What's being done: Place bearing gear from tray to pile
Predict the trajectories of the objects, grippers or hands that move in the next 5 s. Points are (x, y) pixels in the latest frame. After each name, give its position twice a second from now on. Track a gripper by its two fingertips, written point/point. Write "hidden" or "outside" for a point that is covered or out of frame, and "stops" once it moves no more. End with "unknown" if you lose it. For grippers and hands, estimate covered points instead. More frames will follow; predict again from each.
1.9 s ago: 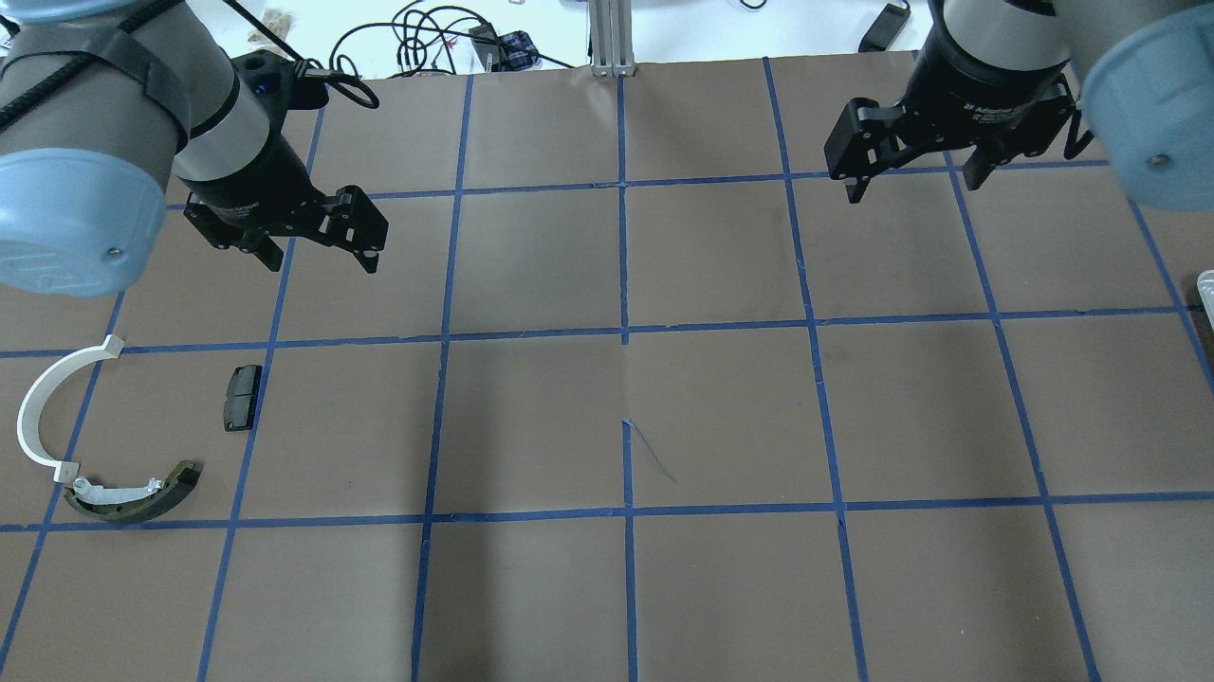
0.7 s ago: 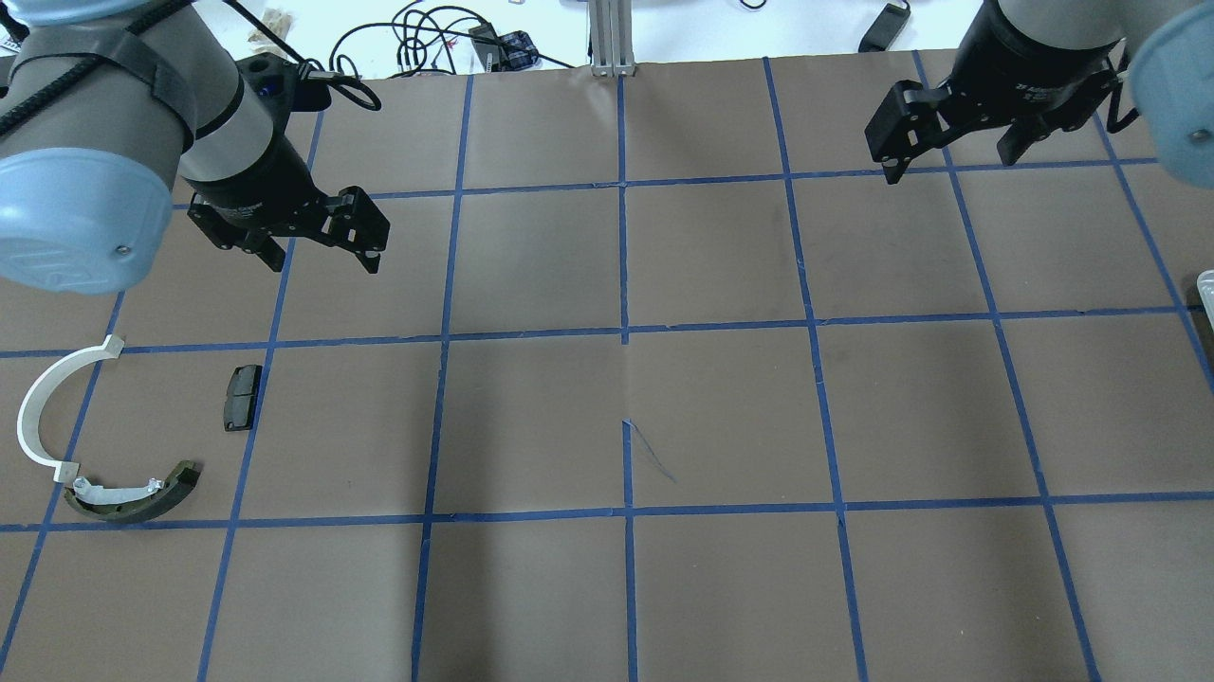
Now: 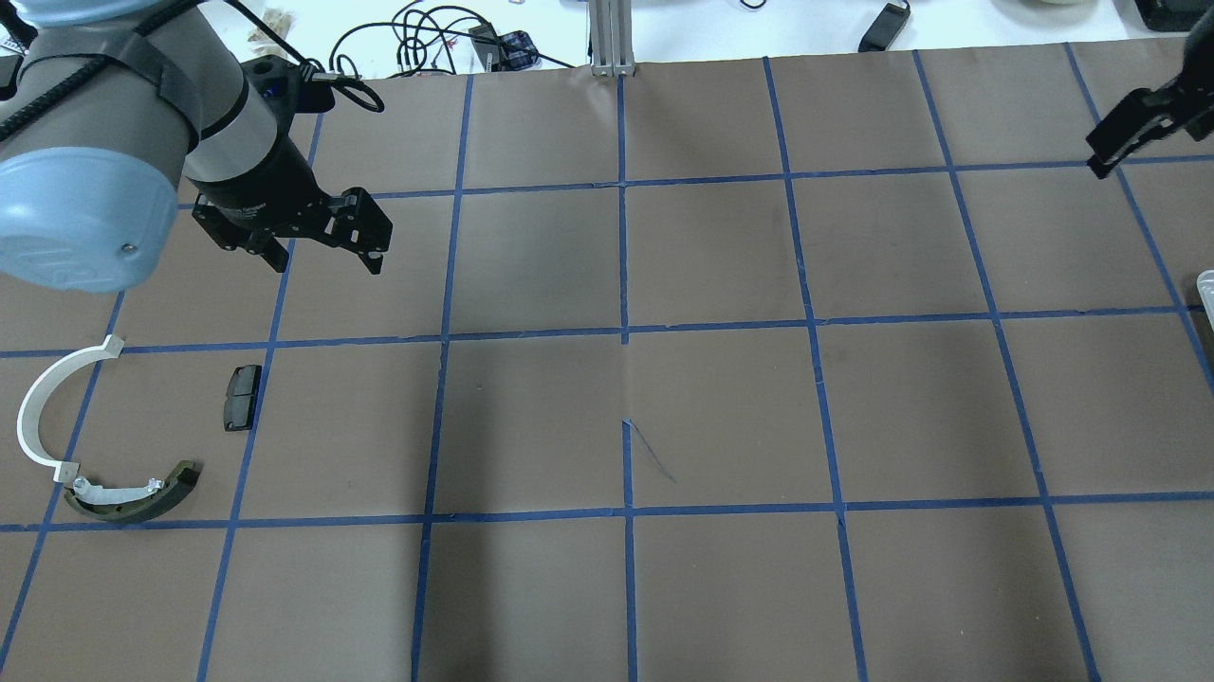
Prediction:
robot's left gripper: (290, 266)/(376, 267) (288, 265)/(374, 266) (281, 259)/(368, 260) (279, 260)/(367, 261) (275, 265)/(364, 266) (273, 271)/(363, 272) (279, 284)/(367, 285) (282, 291)/(370, 292) (282, 299)/(369, 300) (264, 305)/(353, 310) (262, 302)/(351, 308)
robot's right gripper: (1106, 167)/(1197, 132) outside outside outside outside outside outside outside outside (1040, 250)/(1059, 246) (813, 288)/(832, 287)

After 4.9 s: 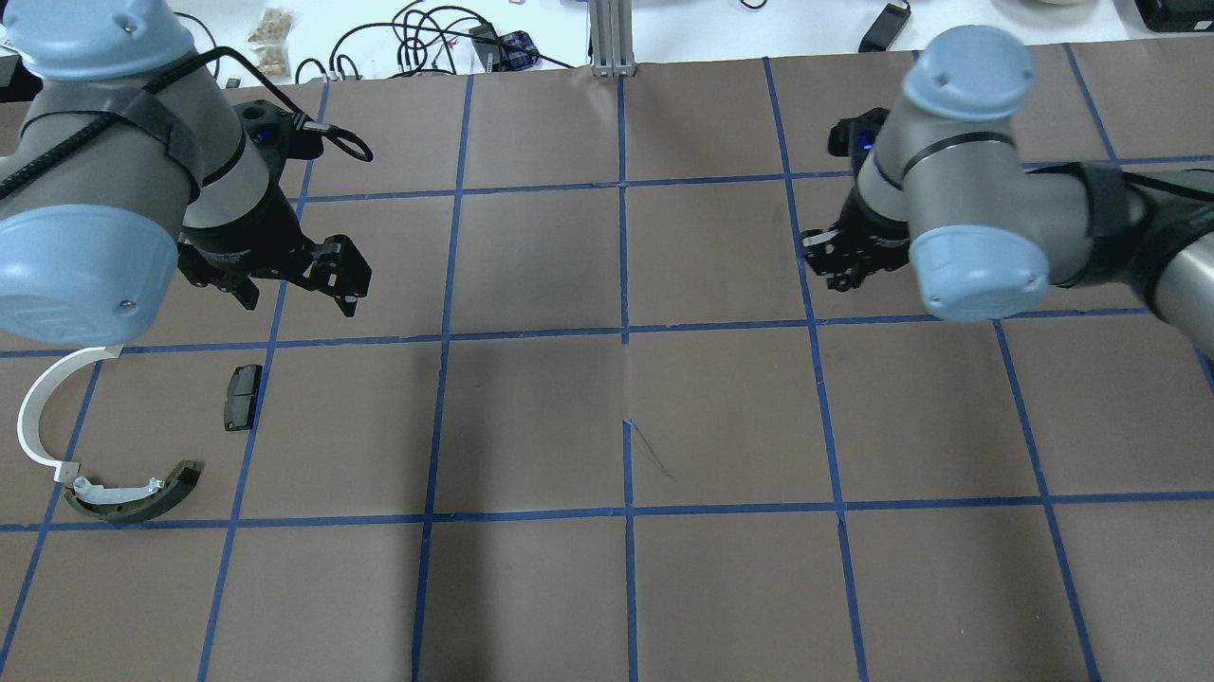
small black bearing gear: hidden (624, 371) (611, 383) (604, 388) (601, 388) (601, 388) (601, 388) (601, 388) (601, 388) (593, 383) (577, 371)
robot's left gripper: (261, 304)/(351, 309) (276, 306)/(364, 309) (279, 315)/(365, 319) (297, 345)/(380, 348) (371, 361)/(451, 366) (489, 367)/(563, 374) (547, 374)/(613, 384) (563, 383)/(613, 391) (570, 386)/(613, 393) (587, 392)/(610, 396) (580, 378)/(596, 380)
robot's right gripper: (840, 279)/(859, 278) (653, 345)/(671, 347) (602, 380)/(620, 383) (603, 352)/(652, 356) (731, 286)/(800, 275) (967, 281)/(1030, 251) (1131, 307)/(1190, 272) outside outside outside outside

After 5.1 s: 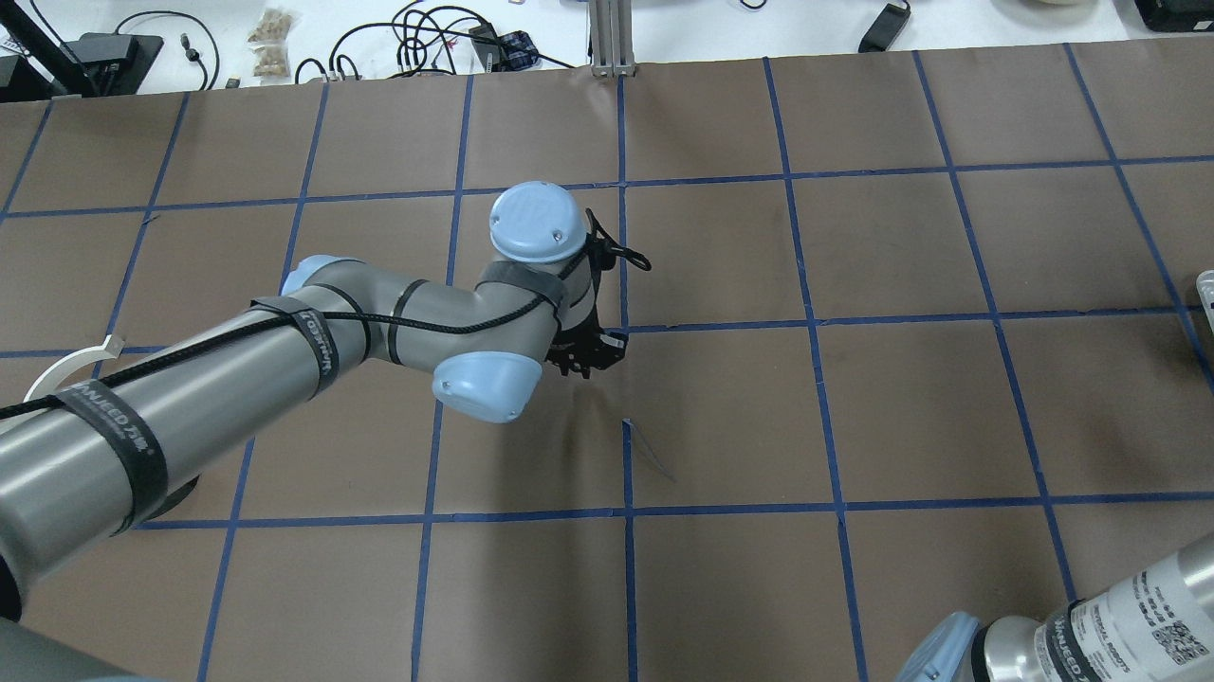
small black bearing gear: (575, 369) (423, 310) (276, 319) (192, 364) (172, 392) stops
robot's left gripper: (569, 370)/(586, 372) (410, 303)/(427, 303) (261, 311)/(279, 309) (180, 375)/(196, 373) (171, 398)/(186, 396) (159, 402)/(189, 399) (137, 383)/(202, 376) (171, 336)/(239, 334) (230, 314)/(300, 314) (377, 312)/(447, 311) (487, 340)/(557, 341)
robot's right gripper: outside outside outside (1190, 272)/(1191, 256) (989, 258)/(995, 244) (787, 272)/(800, 262) (624, 336)/(641, 330) (580, 374)/(610, 367) (612, 289)/(683, 276) (751, 212)/(834, 201) (864, 200)/(968, 190)

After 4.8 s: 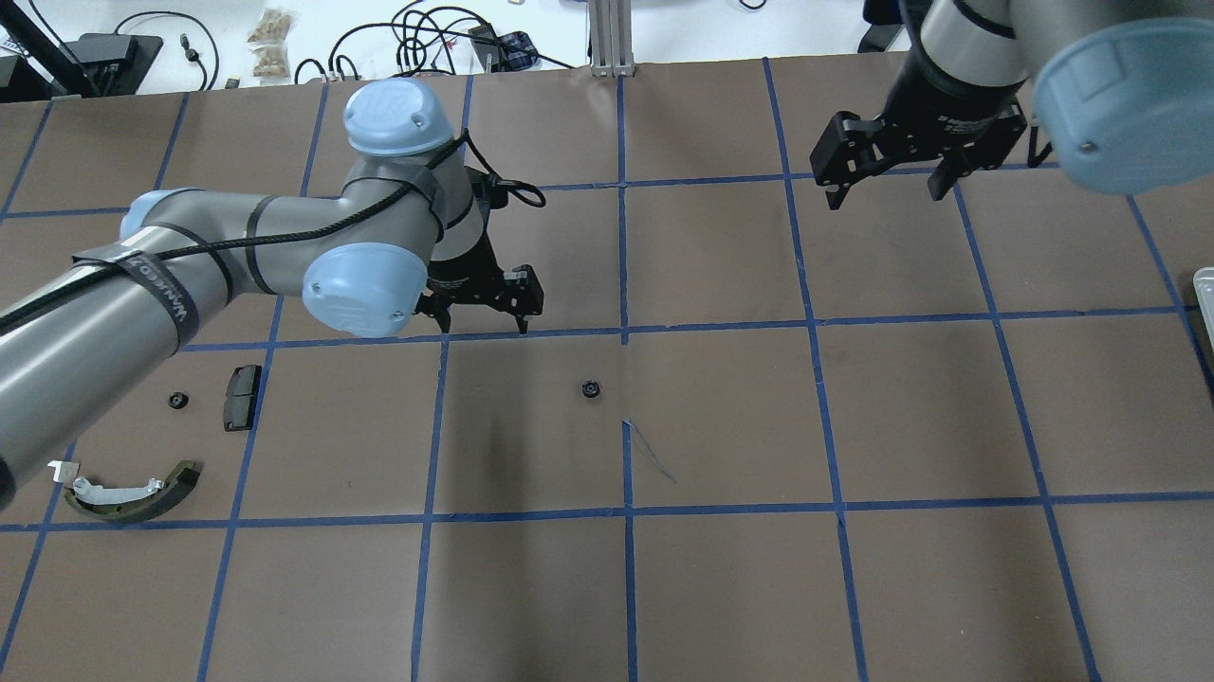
small black bearing gear: (590, 390) (590, 390) (590, 390) (589, 389) (569, 376) (418, 328) (219, 328) (136, 376) (137, 391) (147, 395) (154, 398)
robot's left gripper: (450, 327)/(521, 327) (522, 353)/(591, 355) (552, 376)/(616, 379) (570, 392)/(609, 394) (571, 382)/(588, 383) (418, 312)/(436, 313) (199, 333)/(217, 332) (121, 384)/(138, 382) (133, 395)/(150, 393) (143, 402)/(159, 399) (142, 401)/(160, 399)
robot's right gripper: (834, 200)/(930, 191) (877, 191)/(983, 178) (857, 161)/(959, 151) (839, 169)/(942, 164) (839, 174)/(941, 169) (846, 168)/(949, 163) (846, 171)/(949, 165) (845, 186)/(947, 181) (844, 196)/(945, 191) stops

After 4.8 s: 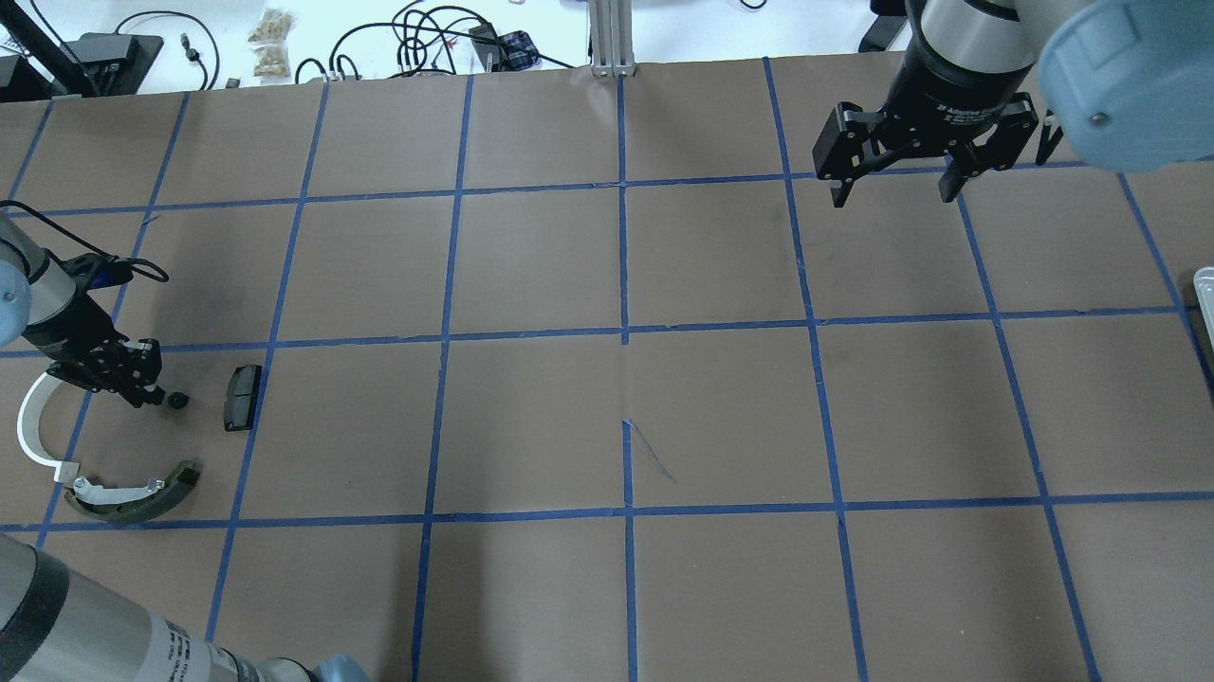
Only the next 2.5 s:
robot's left gripper: (144, 402)/(161, 400) (124, 397)/(168, 391) (139, 338)/(201, 330) (200, 274)/(274, 269) (289, 262)/(373, 271) (291, 299)/(383, 311)

